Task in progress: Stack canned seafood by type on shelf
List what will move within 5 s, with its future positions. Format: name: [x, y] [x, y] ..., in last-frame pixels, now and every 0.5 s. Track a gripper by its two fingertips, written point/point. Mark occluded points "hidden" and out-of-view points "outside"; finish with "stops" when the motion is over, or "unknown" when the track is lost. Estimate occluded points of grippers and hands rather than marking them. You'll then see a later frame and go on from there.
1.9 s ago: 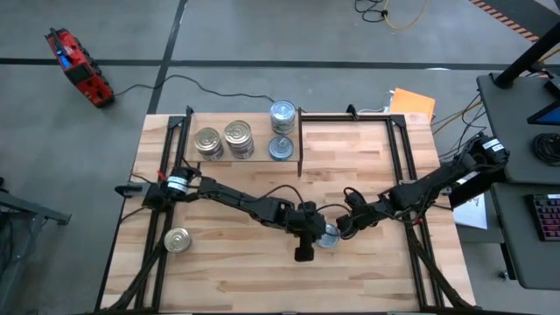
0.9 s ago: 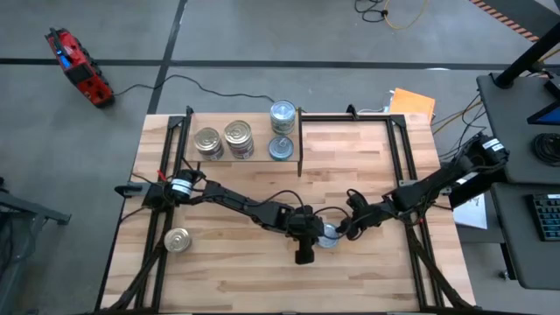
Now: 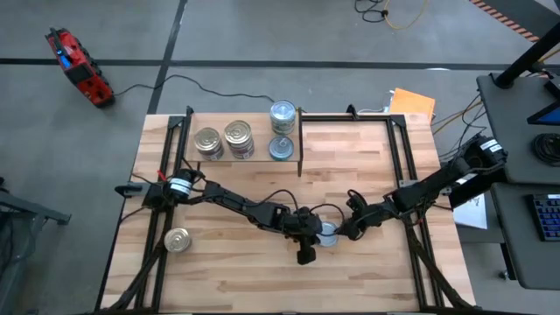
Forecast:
short silver-blue can: [326, 234] [326, 235] [323, 231] [322, 213] [318, 180] [301, 134] [293, 117] [290, 107] stops
robot's left gripper: [318, 244]/[318, 244] [317, 244]/[317, 244] [312, 243]/[312, 243] [305, 237]/[305, 237] [303, 218]/[303, 218] [285, 166]/[285, 166] [265, 145]/[265, 145] [254, 123]/[254, 123] [257, 119]/[257, 119] [259, 118]/[259, 118] [270, 116]/[270, 116]
robot's right gripper: [335, 232]/[341, 227] [329, 237]/[334, 230] [325, 242]/[327, 236] [326, 233]/[328, 229] [321, 192]/[323, 188] [305, 144]/[306, 144] [291, 116]/[293, 119] [287, 112]/[289, 116] stops

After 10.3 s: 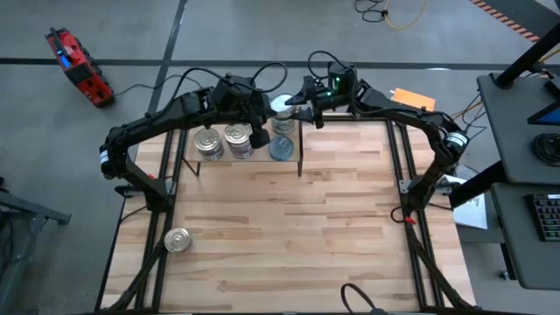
robot's left gripper: [276, 114]/[276, 114] [276, 114]/[276, 114] [276, 114]/[276, 114] [276, 114]/[276, 114] [275, 118]/[275, 118] [268, 167]/[268, 167] [222, 220]/[222, 220] [190, 226]/[190, 226] [187, 234]/[187, 234] stops
robot's right gripper: [285, 105]/[289, 117] [285, 105]/[290, 118] [285, 107]/[290, 120] [286, 103]/[291, 116] [297, 119]/[298, 126] [327, 149]/[326, 142] [325, 155]/[324, 148] [325, 160]/[323, 153] stops

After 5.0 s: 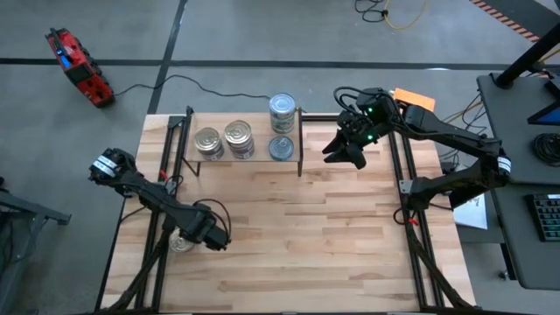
gold-top can with blue and pink label: [182, 240] hidden hidden hidden [251, 242] stops
robot's left gripper: [191, 236]/[191, 236] [227, 245]/[227, 245] [205, 230]/[205, 230] [216, 239]/[216, 239] [254, 241]/[254, 241] [270, 236]/[270, 236] [273, 231]/[273, 231] [248, 236]/[248, 236] [243, 233]/[243, 233] [242, 231]/[242, 231] [236, 227]/[239, 229]
robot's right gripper: [324, 161]/[323, 153] [324, 161]/[323, 154] [324, 164]/[323, 157] [324, 165]/[324, 159] [324, 167]/[324, 161] [332, 194]/[333, 188] [317, 209]/[318, 203] [291, 227]/[294, 221] [267, 240]/[269, 238] [267, 239]/[267, 239] [260, 240]/[260, 240]

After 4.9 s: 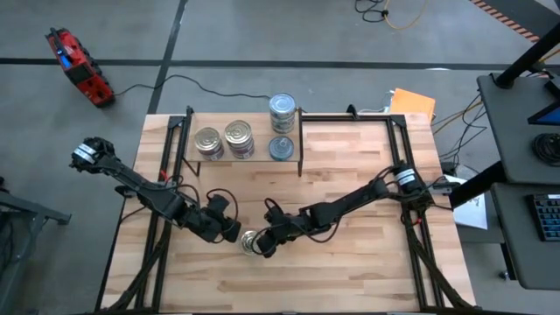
robot's left gripper: [236, 227]/[238, 228] [236, 228]/[244, 231] [234, 235]/[243, 241] [235, 236]/[245, 242] [242, 243]/[253, 249] [247, 243]/[257, 251] [246, 244]/[256, 252] [247, 243]/[258, 253] [248, 240]/[259, 252] [244, 244]/[253, 258] [246, 249]/[258, 258]
robot's right gripper: [260, 240]/[260, 240] [261, 241]/[262, 241] [264, 242]/[264, 242] [265, 243]/[265, 243] [268, 245]/[268, 244] [264, 248]/[264, 248] [265, 251]/[265, 251] [264, 254]/[264, 254] [263, 250]/[264, 250] [269, 244]/[269, 244] [276, 243]/[277, 243]

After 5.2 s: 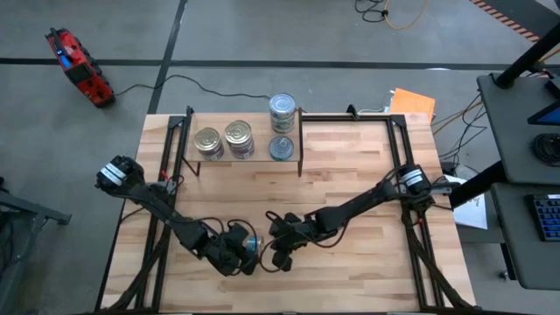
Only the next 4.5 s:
robot's left gripper: [249, 252]/[261, 261] [251, 252]/[263, 262] [254, 249]/[261, 254] [247, 251]/[252, 255] [238, 244]/[241, 246] [245, 253]/[257, 263] [246, 248]/[255, 259] [251, 250]/[257, 262] [245, 245]/[251, 256] [247, 244]/[252, 255]
robot's right gripper: [272, 247]/[272, 247] [273, 250]/[273, 250] [274, 248]/[274, 248] [268, 234]/[268, 233] [267, 250]/[267, 250] [263, 254]/[263, 254] [266, 252]/[266, 252] [266, 252]/[266, 252] [269, 255]/[269, 255] [269, 255]/[269, 255]

